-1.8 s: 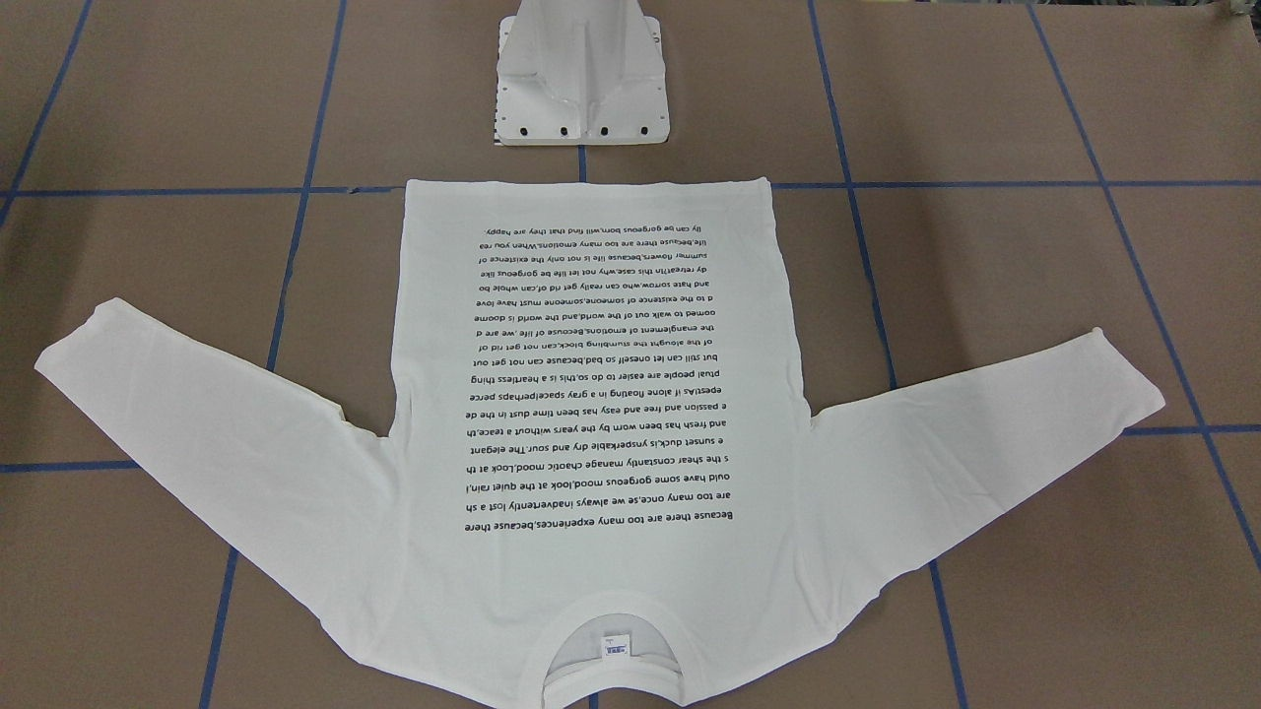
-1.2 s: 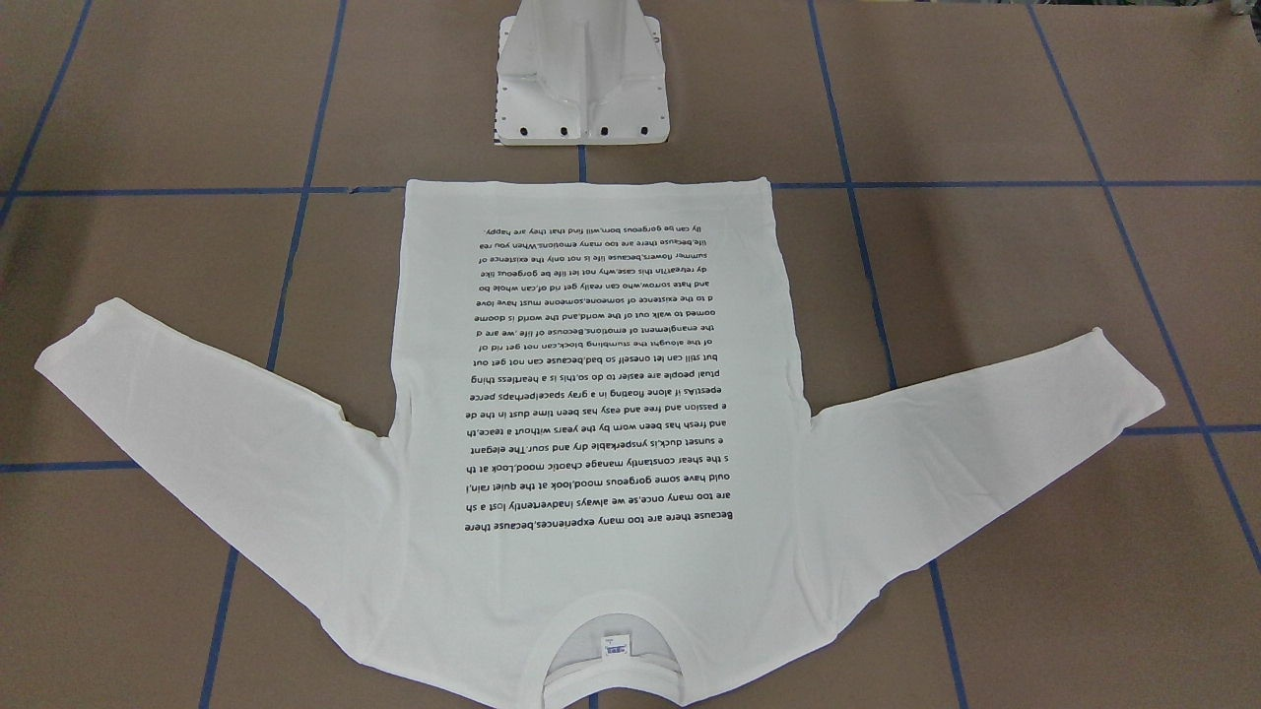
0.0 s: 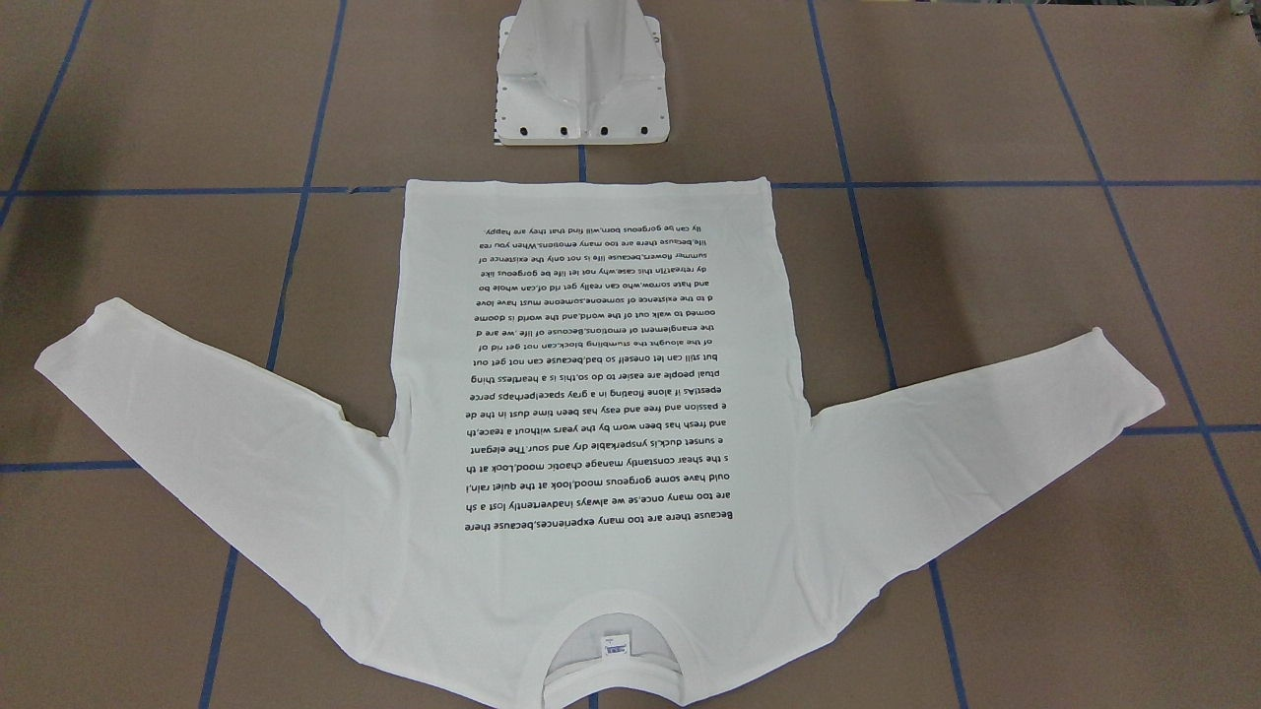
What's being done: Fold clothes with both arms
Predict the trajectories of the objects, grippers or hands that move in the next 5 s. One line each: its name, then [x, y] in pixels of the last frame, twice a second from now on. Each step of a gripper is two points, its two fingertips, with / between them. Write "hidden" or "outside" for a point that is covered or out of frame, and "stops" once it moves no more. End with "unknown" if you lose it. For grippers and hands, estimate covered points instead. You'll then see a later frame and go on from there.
robot's right gripper: outside [55, 344]/outside [106, 345]/[34, 361] [108, 348]/[37, 362] [99, 349]/[28, 360] [89, 353]/[34, 361] [73, 360]/[48, 363] [64, 365]/[58, 366] [65, 363]/[64, 363] [106, 346]/[105, 346] [229, 357]/[228, 357]

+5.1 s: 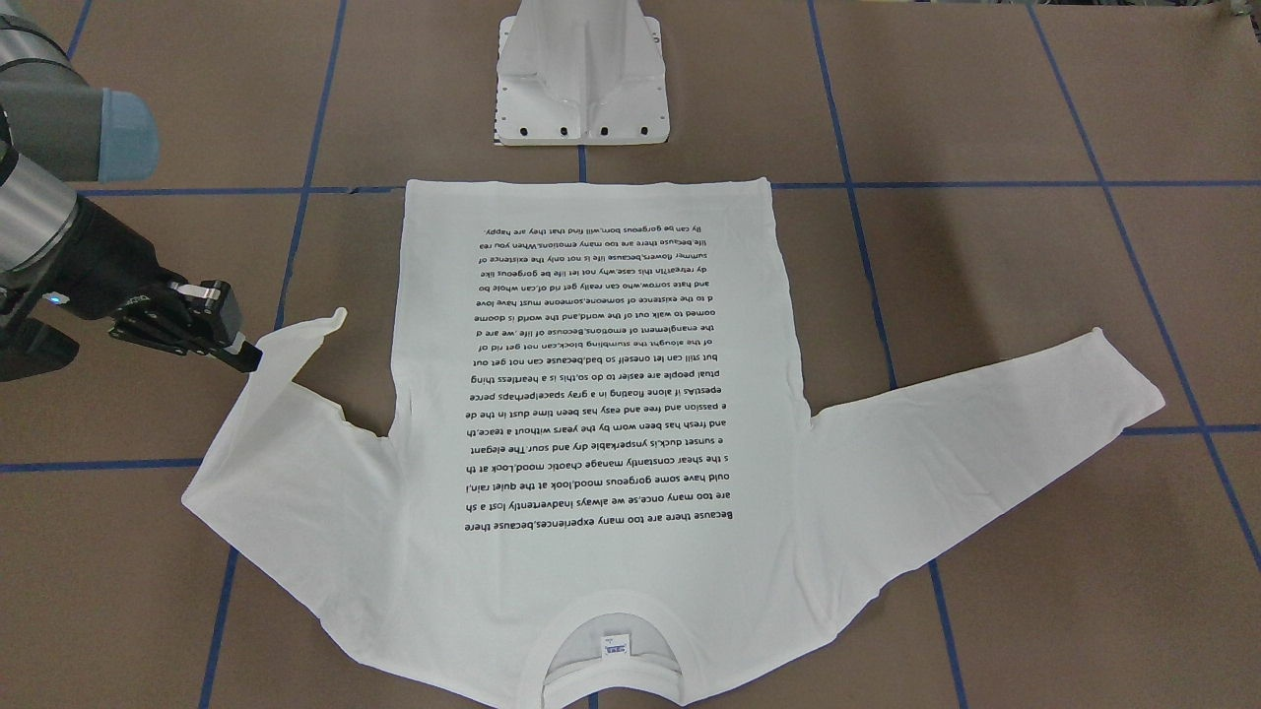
white long-sleeved printed shirt: [617, 463] [639, 462] [660, 461] stops
robot's left gripper: outside outside outside outside outside outside outside outside [1216, 349]/[1152, 347] [1194, 360]/[1130, 364] [1196, 372]/[1133, 376]
robot's right gripper: [251, 363]/[250, 363] [438, 434]/[437, 434] [687, 427]/[685, 428] [738, 437]/[736, 438] [755, 459]/[753, 459] [786, 465]/[783, 466] [836, 458]/[777, 469] [818, 434]/[729, 441] [633, 386]/[540, 383] [368, 337]/[267, 339] [302, 315]/[200, 322]

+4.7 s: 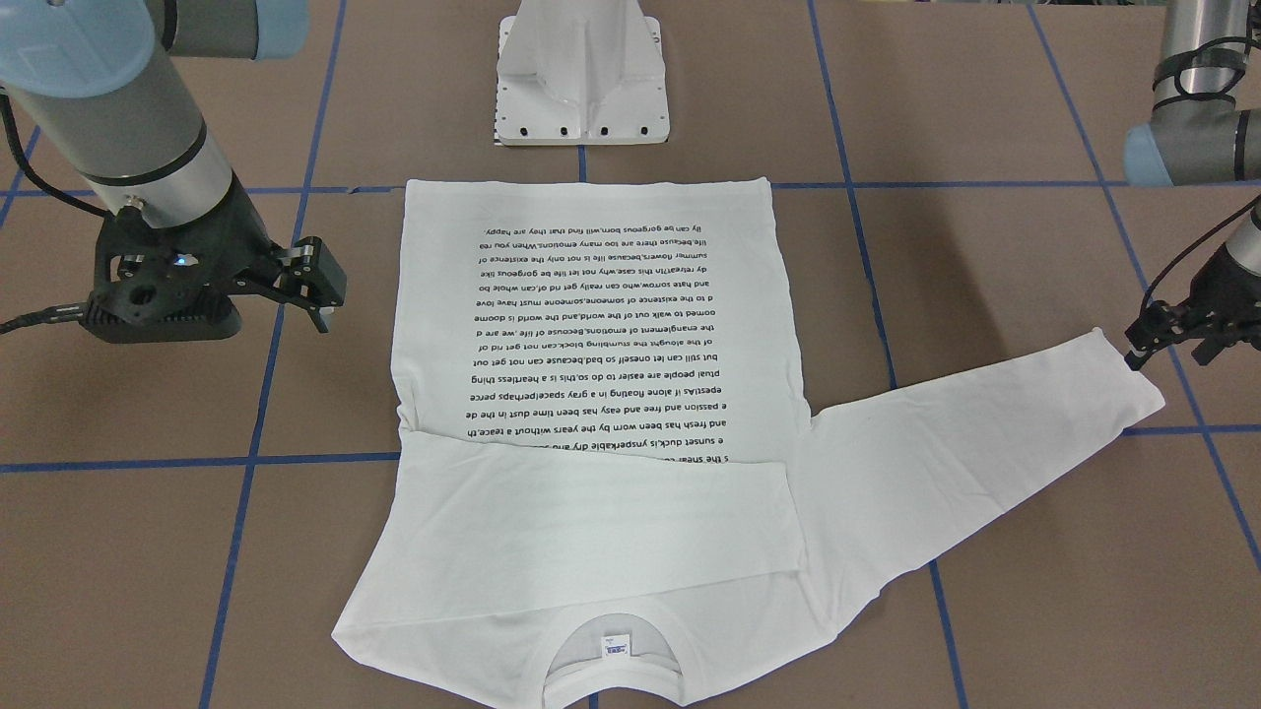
robot's left gripper: [1195, 363]/[1131, 367] [1196, 378]/[1133, 382] [1183, 384]/[1122, 387] [1164, 385]/[1109, 387] [1161, 383]/[1112, 385] [1154, 384]/[1117, 386] [1140, 386]/[1123, 386] [1127, 387]/[1126, 387] [1116, 387]/[1116, 387] [1073, 386]/[1073, 386] [1070, 385]/[1070, 385]
robot's right gripper: [324, 325]/[223, 329] [297, 311]/[195, 318] [293, 308]/[191, 315] [293, 308]/[191, 315] [295, 308]/[194, 315] [297, 308]/[195, 314] [296, 308]/[194, 314] [295, 308]/[193, 315] [288, 308]/[185, 314] [246, 312]/[142, 316] [237, 313]/[133, 317]

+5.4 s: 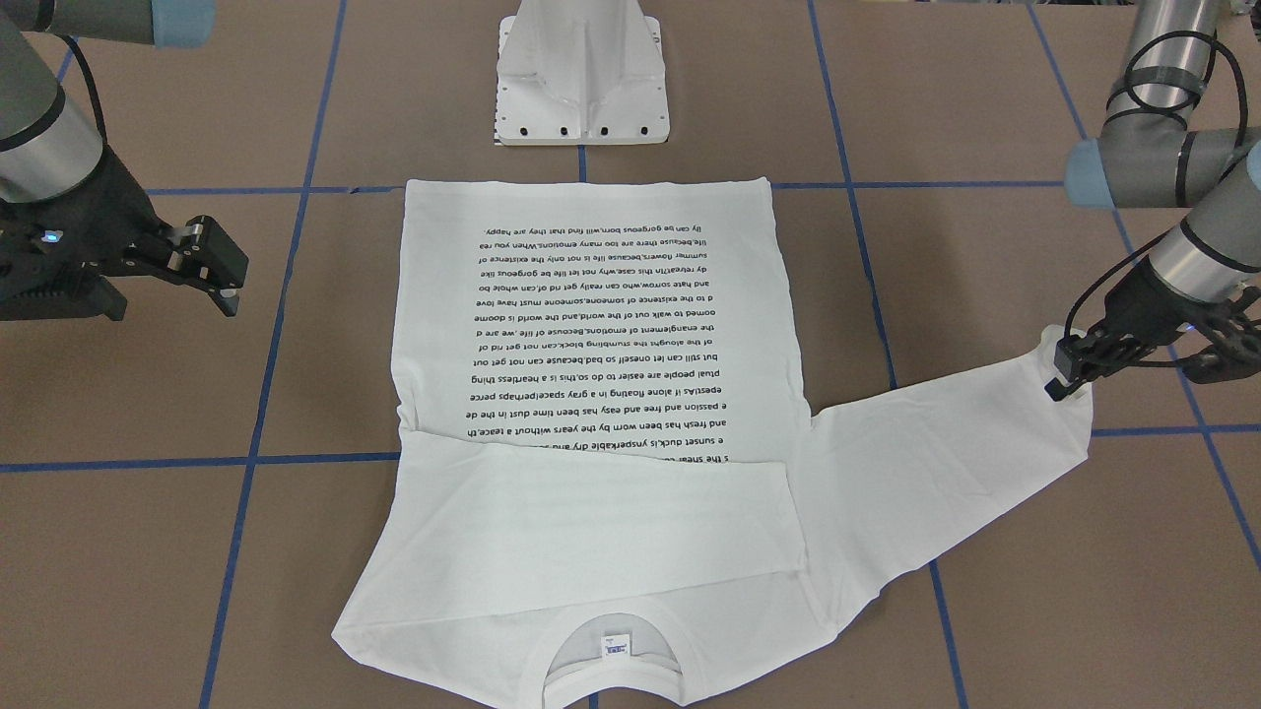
white long-sleeved printed shirt: [650, 461] [630, 460] [610, 459] [604, 457] [597, 456] stops
robot's left gripper: [1053, 396]/[1053, 396] [903, 413]/[903, 414] [669, 409]/[669, 409] [519, 412]/[519, 412] [468, 398]/[467, 398] [430, 379]/[430, 379] [427, 409]/[427, 409] [396, 391]/[380, 392] [422, 381]/[350, 381] [495, 373]/[421, 370] [617, 329]/[543, 318]
robot's right gripper: [231, 309]/[127, 313] [185, 303]/[80, 308] [96, 290]/outside [40, 278]/outside [37, 278]/outside [38, 279]/outside [46, 278]/outside [51, 276]/outside [53, 276]/outside [57, 277]/outside [128, 270]/[28, 275]

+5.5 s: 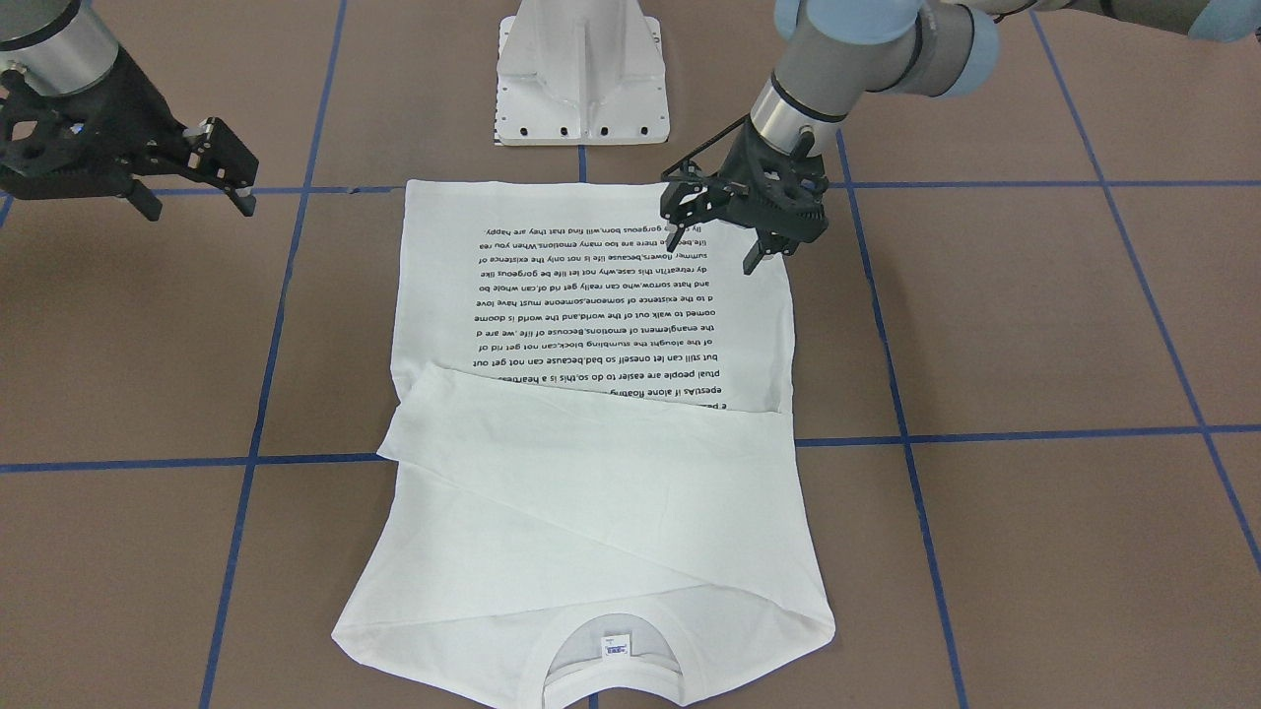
robot's left gripper: [741, 272]/[671, 250] [792, 247]/[724, 224] [798, 237]/[730, 213] [794, 236]/[727, 213] [794, 239]/[726, 216] [791, 241]/[723, 218] [791, 241]/[723, 218] [791, 243]/[724, 220] [792, 245]/[725, 223] stops
robot's right gripper: [248, 211]/[161, 215] [361, 168]/[283, 169] [434, 165]/[364, 166] [449, 178]/[383, 179] [452, 178]/[388, 181] [442, 185]/[379, 185] [442, 183]/[384, 183] [442, 183]/[384, 184] [440, 186]/[386, 186] [439, 183]/[394, 183] [437, 183]/[397, 183]

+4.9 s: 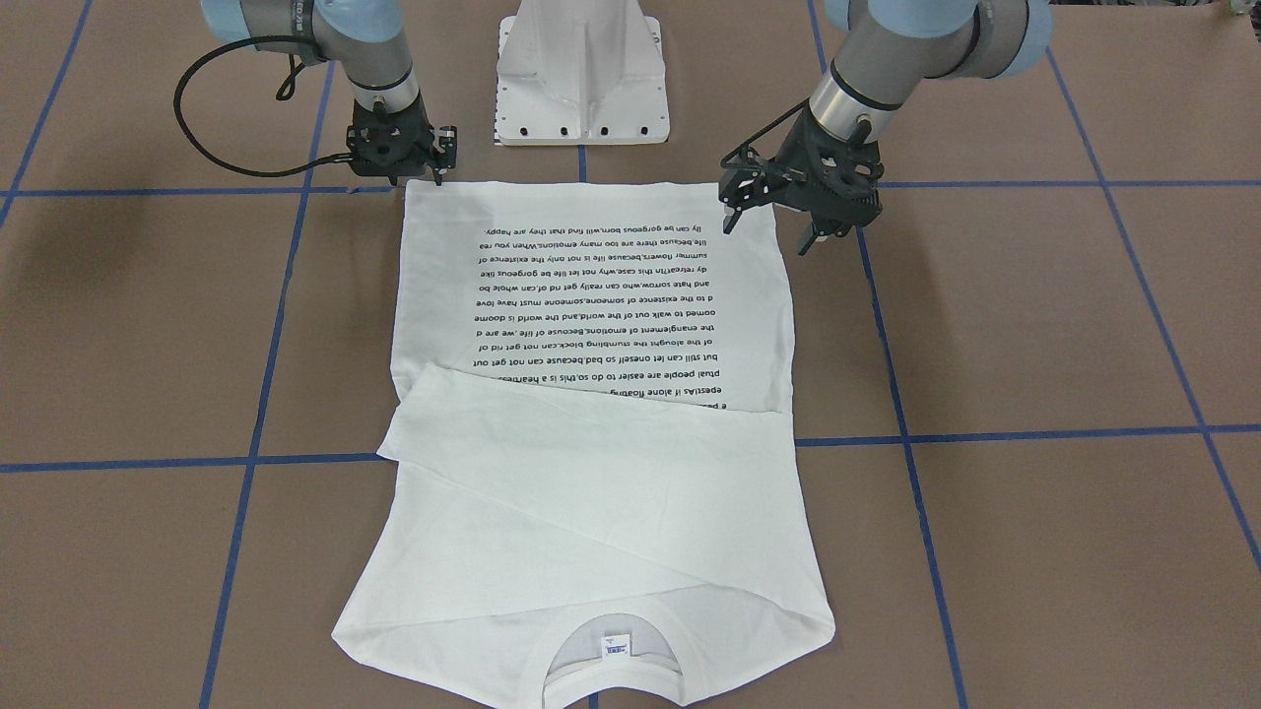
robot's right gripper: [437, 183]/[397, 183] [435, 185]/[395, 185] [434, 188]/[394, 187] [432, 189]/[394, 188] [430, 190]/[393, 189] [427, 190]/[395, 189] [424, 190]/[396, 190] [425, 188]/[398, 188] [424, 187]/[400, 186] [415, 186]/[413, 186] [429, 171]/[428, 171]

